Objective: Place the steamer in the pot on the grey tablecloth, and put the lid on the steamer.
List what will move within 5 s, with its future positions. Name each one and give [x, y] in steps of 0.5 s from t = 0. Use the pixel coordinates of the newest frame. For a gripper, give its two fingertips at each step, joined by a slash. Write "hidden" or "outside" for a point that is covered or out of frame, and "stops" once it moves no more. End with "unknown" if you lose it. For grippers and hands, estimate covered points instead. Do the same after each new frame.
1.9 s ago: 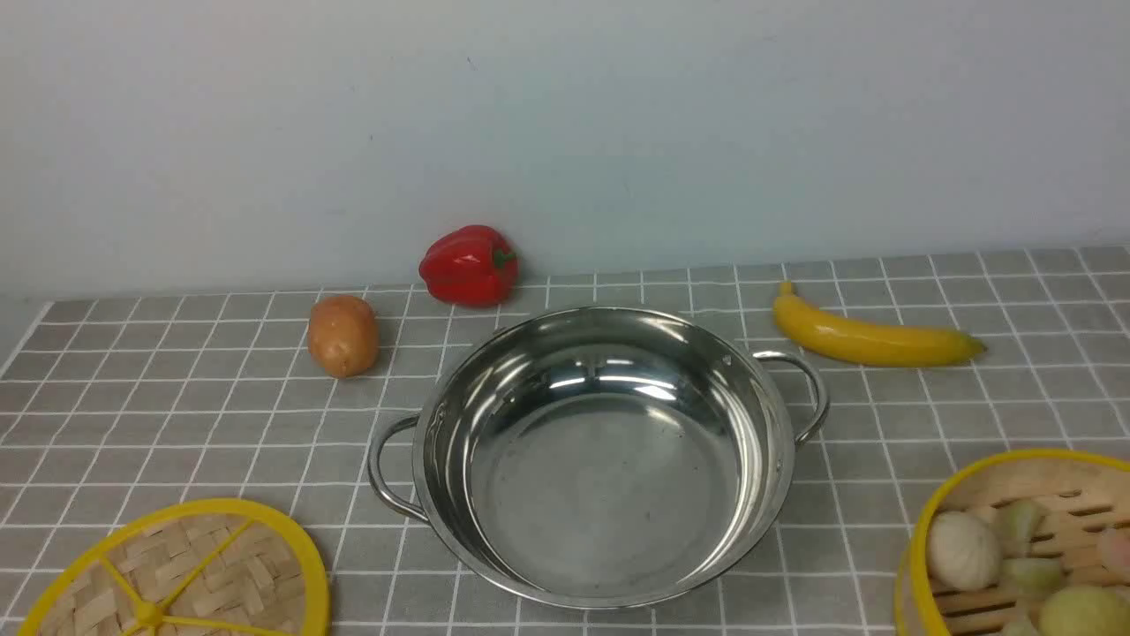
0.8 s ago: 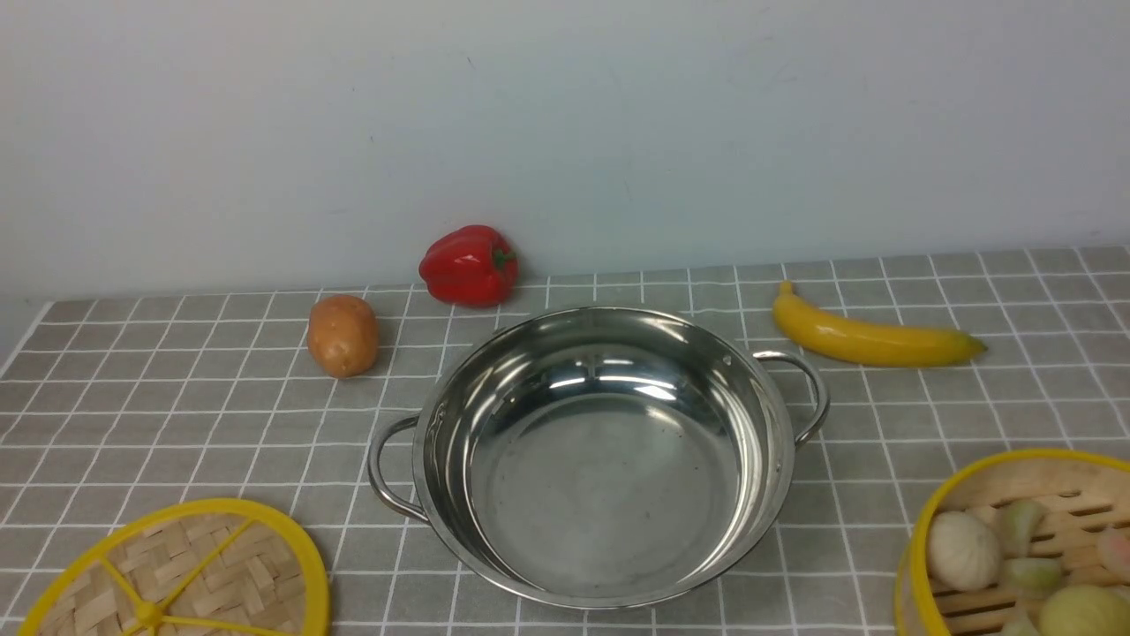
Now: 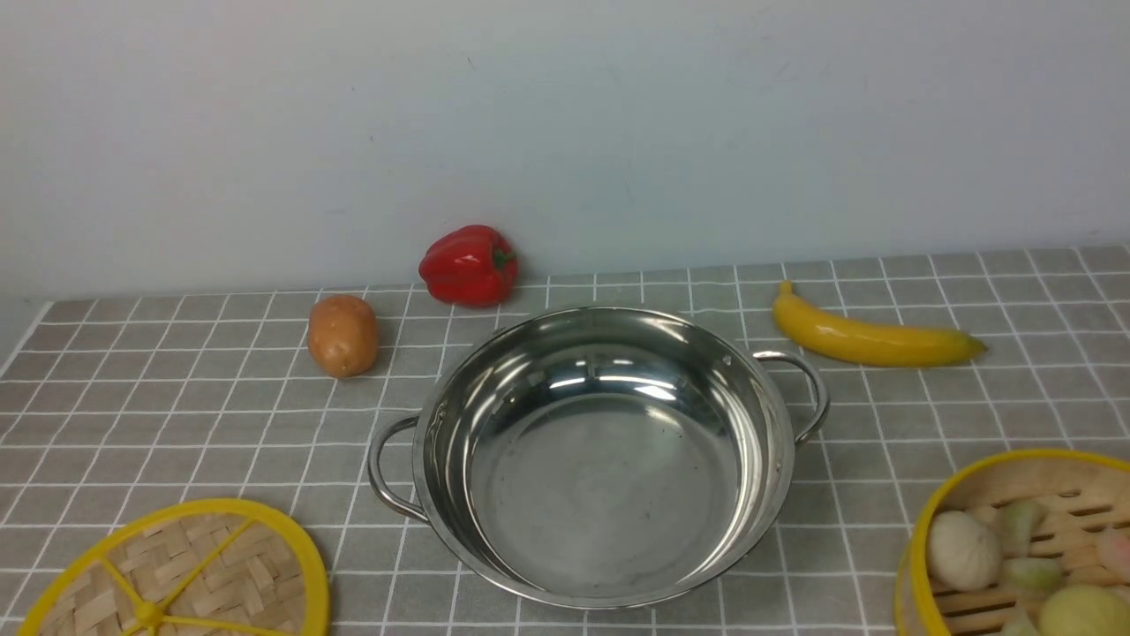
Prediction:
bamboo steamer basket with yellow rim: [1054, 579] [1054, 579] [1054, 579] [1054, 579] [1054, 579] [1053, 578] [1049, 553] [1040, 450] [938, 349] [743, 380] [624, 410]
robot's right gripper: outside outside outside/[1041, 629] outside outside outside outside [983, 483]/[996, 473] [885, 392]/[896, 382] [663, 435]/[668, 420] [615, 521]/[617, 505]

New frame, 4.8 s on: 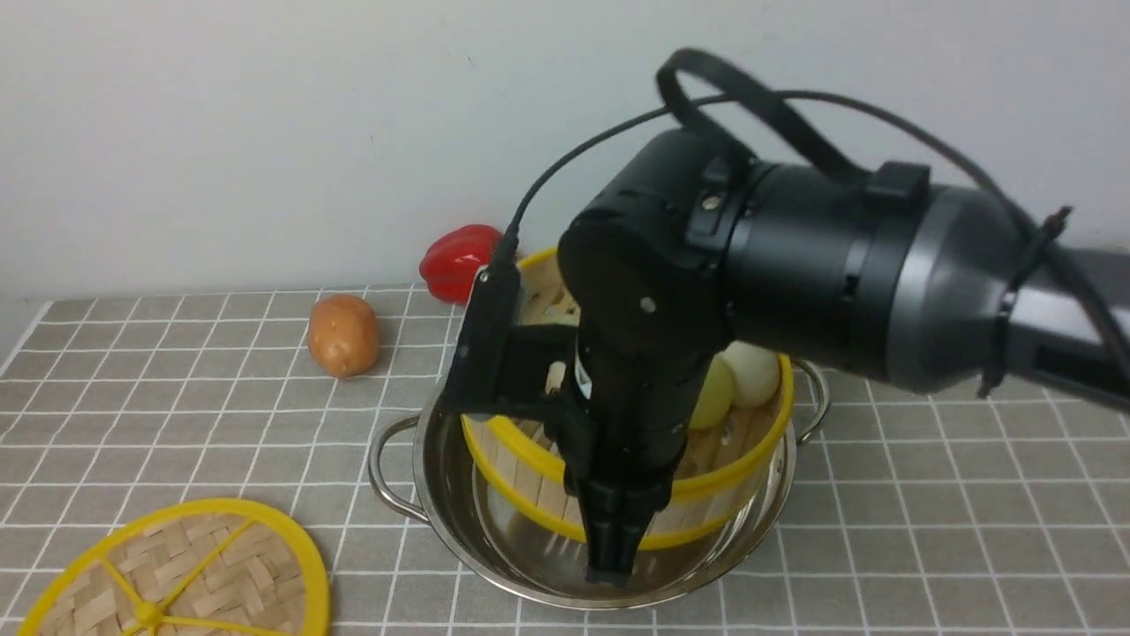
bamboo steamer basket with yellow rim: [627, 399] [621, 427] [614, 449] [607, 452] stops
robot's right gripper: [612, 497]/[616, 482] [614, 526]/[616, 511] [603, 550]/[605, 535] [609, 567]/[609, 553] [616, 577]/[617, 522] [613, 479]/[622, 399] [695, 147]/[695, 147] [804, 82]/[806, 80] outside outside outside

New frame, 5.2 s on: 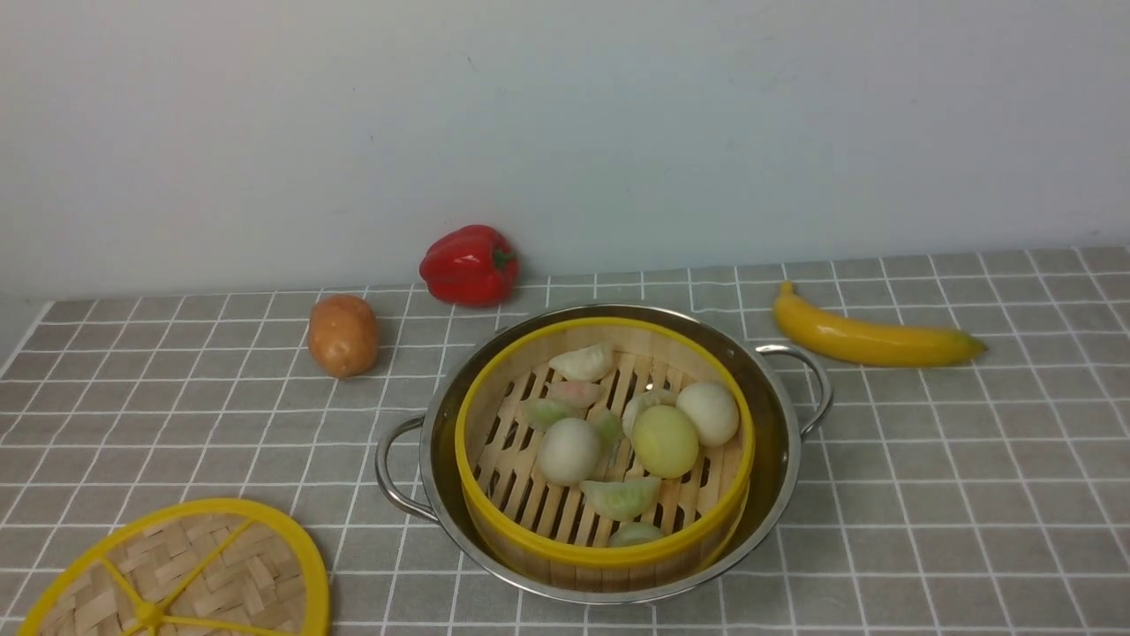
robot's left gripper: outside outside outside outside outside [8, 627]/[65, 631] outside/[2, 549] outside outside/[46, 612] [112, 586]/[153, 586] [136, 606]/[174, 607]

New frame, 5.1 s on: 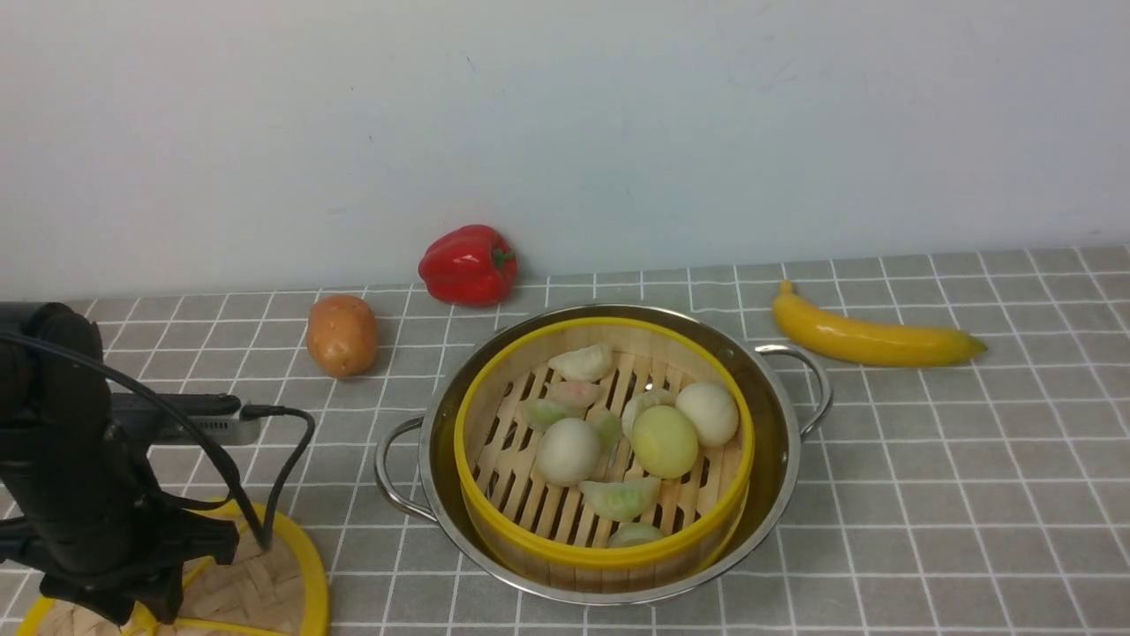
woven bamboo lid with yellow spokes: [164, 622] [155, 628] [169, 506] [381, 288] [581, 309] [629, 345] [618, 387] [606, 407] [607, 417] [601, 428] [599, 431]
robot's left gripper: [132, 611]/[170, 611] [124, 630]/[143, 630] [92, 451]/[112, 452] [333, 254]/[348, 258] [550, 262]/[555, 276] [602, 295]/[606, 310] [588, 341]/[595, 356] [585, 354]/[592, 368] [596, 365]/[603, 378] [592, 377]/[598, 390] [589, 376]/[594, 390]

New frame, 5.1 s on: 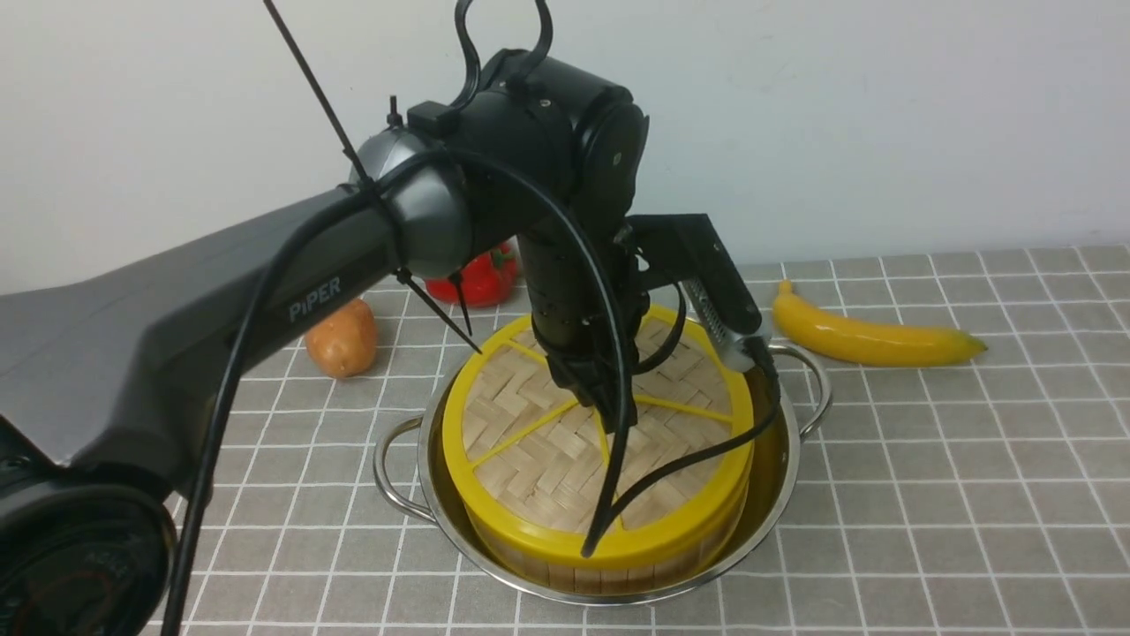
robot's left gripper: [589, 377]/[594, 391] [595, 376]/[598, 390] [601, 373]/[604, 387] [598, 373]/[604, 396] [502, 131]/[552, 218] [482, 45]/[534, 106] [147, 47]/[191, 69] outside outside outside outside

